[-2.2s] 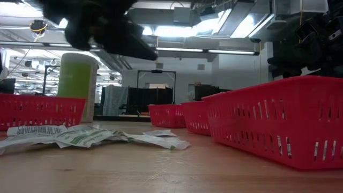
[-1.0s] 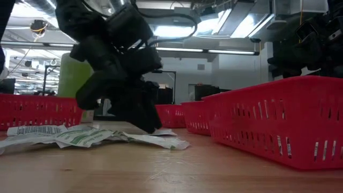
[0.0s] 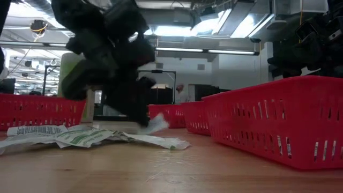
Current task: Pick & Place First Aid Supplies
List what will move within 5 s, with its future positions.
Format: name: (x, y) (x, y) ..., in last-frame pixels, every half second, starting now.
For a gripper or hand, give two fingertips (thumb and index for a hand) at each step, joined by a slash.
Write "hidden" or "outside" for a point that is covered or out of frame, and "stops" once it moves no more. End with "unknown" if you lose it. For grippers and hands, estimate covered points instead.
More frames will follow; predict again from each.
small white packet: (153, 125) (153, 88) (126, 86) (100, 83) (84, 84) (71, 87) (64, 108) stops
robot's left gripper: (146, 124)/(146, 125) (145, 88)/(145, 88) (122, 80)/(122, 80) (96, 82)/(96, 82) (65, 84)/(65, 84) (64, 84)/(64, 84) (67, 83)/(65, 84) (70, 83)/(67, 84) (98, 64)/(91, 63) (109, 56)/(96, 54) (121, 124)/(108, 126)

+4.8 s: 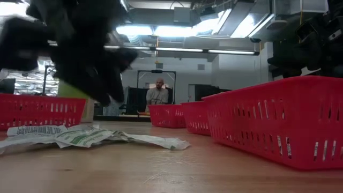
small white printed sachet: (99, 132) (99, 132) (99, 132) (106, 136) (109, 128) (140, 88) (169, 63) (196, 60) (222, 74) hidden hidden
wide green-printed packet: (85, 137) (80, 139) (79, 139) (95, 140) (102, 140) stops
robot's left gripper: (121, 103)/(109, 105) (117, 127)/(104, 127) (108, 127)/(95, 125) (105, 146)/(100, 145) (116, 121)/(116, 121) (145, 74)/(145, 74) (170, 59)/(170, 59) (191, 56)/(191, 56) (218, 74)/(218, 74) (222, 65)/(223, 67) (231, 25)/(234, 26)

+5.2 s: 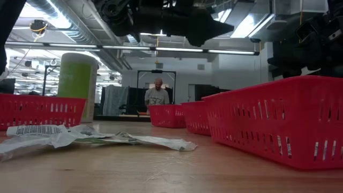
long white and green packet: (162, 142) (162, 142) (162, 142) (162, 142) (162, 142) (162, 142) (161, 141) (164, 139) (174, 130) (185, 108) (202, 93)
red plastic basket: (215, 118) (215, 118) (215, 118) (215, 118) (215, 118) (215, 118) (215, 118) (215, 118) (215, 118) (218, 117) (227, 118)
robot's left gripper: (229, 26)/(233, 28) (231, 33)/(234, 34) (225, 53)/(228, 56) (191, 83)/(191, 89) (155, 98)/(149, 102) (165, 108)/(154, 108) (170, 136)/(160, 137) (176, 144)/(176, 144) (187, 127)/(186, 127) (189, 107)/(189, 107) (204, 95)/(204, 95)

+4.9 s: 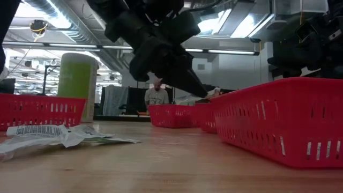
long white and green packet: (198, 96) (216, 80) (227, 71) hidden hidden hidden hidden hidden hidden hidden hidden
human hand: outside outside outside outside outside outside outside outside outside (35, 42)/(21, 29) (33, 31)/(18, 18)
robot's left gripper: (204, 94)/(204, 95) (221, 74)/(221, 74) (235, 74)/(235, 74) (230, 88)/(231, 91) (223, 86)/(223, 90) (199, 77)/(195, 78) (131, 101)/(121, 102) (139, 77)/(128, 81) (148, 73)/(139, 78) (131, 88)/(122, 92) (120, 82)/(110, 85)

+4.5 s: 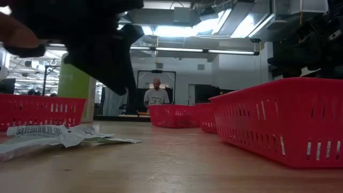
human hand: (35, 42)/(21, 29) (33, 31)/(18, 18) (31, 23)/(16, 10) outside outside outside outside outside outside outside outside
robot's left gripper: (131, 88)/(122, 92) (120, 82)/(110, 85) (119, 77)/(108, 80) (132, 67)/(124, 69) (95, 78)/(79, 76) (93, 85)/(78, 82) (101, 82)/(88, 80) (115, 80)/(109, 80) (122, 81)/(120, 78) (120, 83)/(117, 82) (96, 96)/(88, 97)

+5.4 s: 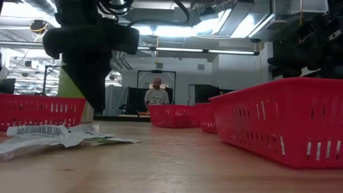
crinkled white sachet: (87, 131) (87, 131) (90, 132) (93, 133) (96, 129) (106, 118) (116, 108) (133, 122) (138, 130) stops
robot's left gripper: (100, 109)/(98, 110) (94, 120)/(96, 123) (90, 123)/(91, 125) (90, 123)/(91, 124) (84, 134)/(86, 136) (92, 134)/(92, 134) (111, 110)/(111, 110) (127, 116)/(127, 116) (137, 128)/(136, 128) (139, 126)/(132, 129) (136, 127)/(136, 127)

